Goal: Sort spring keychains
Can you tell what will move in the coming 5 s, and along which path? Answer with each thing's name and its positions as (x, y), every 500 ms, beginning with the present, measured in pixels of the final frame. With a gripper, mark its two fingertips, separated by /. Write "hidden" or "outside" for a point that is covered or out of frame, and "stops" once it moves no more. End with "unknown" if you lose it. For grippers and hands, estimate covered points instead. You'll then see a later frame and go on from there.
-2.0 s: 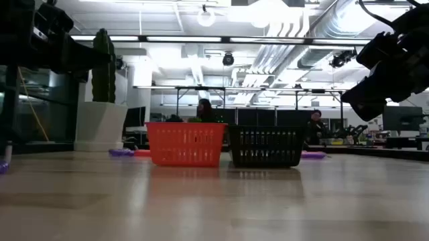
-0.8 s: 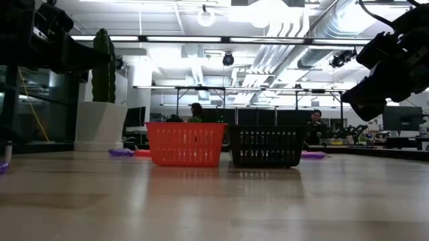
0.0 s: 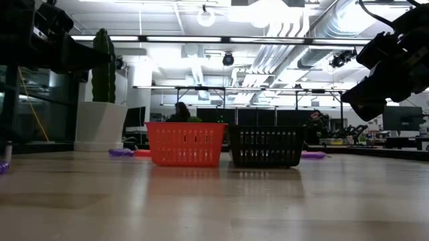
robot's left gripper: (111, 56)/(111, 56) (109, 26)/(109, 26) (111, 15)/(111, 15) (134, 33)/(134, 33) (150, 55)/(150, 55) (155, 89)/(155, 89) (128, 110)/(134, 111) (122, 132)/(135, 133) (123, 144)/(137, 145) (119, 146)/(132, 149) (119, 151)/(132, 153)

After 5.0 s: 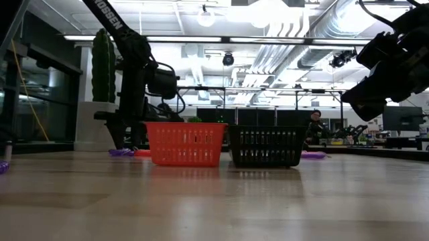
purple spring keychain: (121, 153) (123, 152) (125, 152) (129, 141) (150, 118) (179, 95) (183, 108) (182, 120) (186, 139) (190, 154) (190, 155)
robot's left gripper: (119, 151)/(132, 153) (121, 152)/(129, 153) (123, 153)/(125, 153) (131, 136)/(132, 136) (151, 114)/(152, 114) (178, 88)/(178, 88) (177, 106)/(176, 105) (180, 119)/(179, 119) (185, 124)/(184, 123) (178, 113)/(177, 111) (135, 115)/(140, 114)

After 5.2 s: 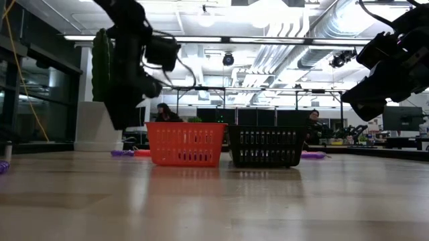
purple spring keychain: (123, 153) (123, 153) (122, 153) (121, 153) (126, 148) (144, 129) (167, 112) (180, 114) (191, 120) (194, 142) (198, 155)
robot's left gripper: (118, 127)/(123, 127) (116, 139)/(122, 140) (113, 150)/(119, 153) (112, 154)/(115, 156) (116, 152)/(117, 152) (137, 125)/(138, 125) (171, 99)/(172, 99) (182, 103)/(183, 103) (188, 116)/(188, 116) (192, 130)/(191, 130) (197, 128)/(195, 129)

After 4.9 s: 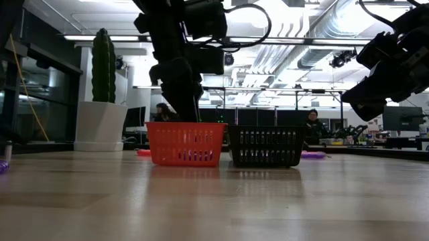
red spring keychain: hidden hidden hidden hidden hidden hidden hidden hidden (181, 116) (221, 99) (238, 112)
robot's left gripper: (197, 128)/(195, 129) (172, 120)/(174, 121) (154, 130)/(159, 131) (155, 144)/(162, 146) (156, 150)/(164, 153) (155, 151)/(162, 153) (155, 152)/(158, 153) (161, 145)/(162, 146) (186, 111)/(187, 111) (226, 95)/(226, 95) (241, 106)/(241, 106)

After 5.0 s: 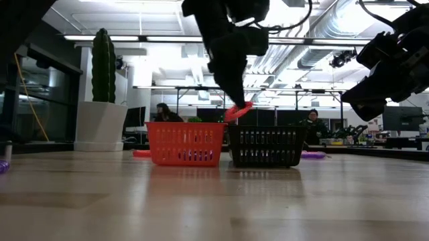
red spring keychain: (238, 112) (248, 126) (254, 140) (258, 157) stops
red spring keychain: (144, 153) (144, 153) (144, 153) (144, 153) (144, 153) (144, 153) (144, 153) (144, 153) (142, 153) (153, 143) (190, 133)
robot's left gripper: (241, 106)/(241, 106) (251, 118)/(251, 117) (249, 122)/(250, 122) (215, 113)/(217, 112) (175, 119)/(177, 119) (149, 137)/(151, 138) (145, 149)/(146, 150) (145, 156)/(145, 157) (144, 157)/(144, 158) (161, 137)/(161, 137) (213, 96)/(213, 95)

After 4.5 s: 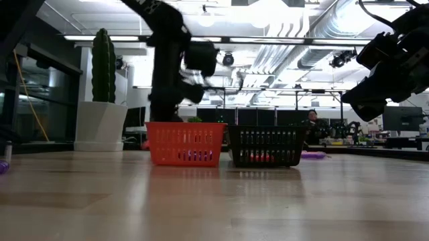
red spring keychain: (153, 143) (190, 133) (227, 123) (257, 116) (256, 119) (265, 155) stops
robot's left gripper: (161, 137)/(161, 137) (213, 96)/(213, 95) (247, 98)/(247, 98) (255, 115)/(255, 115) (257, 113)/(257, 113) (251, 116)/(255, 113) (202, 105)/(208, 103) (91, 106)/(98, 103) (0, 117)/(5, 116) outside outside

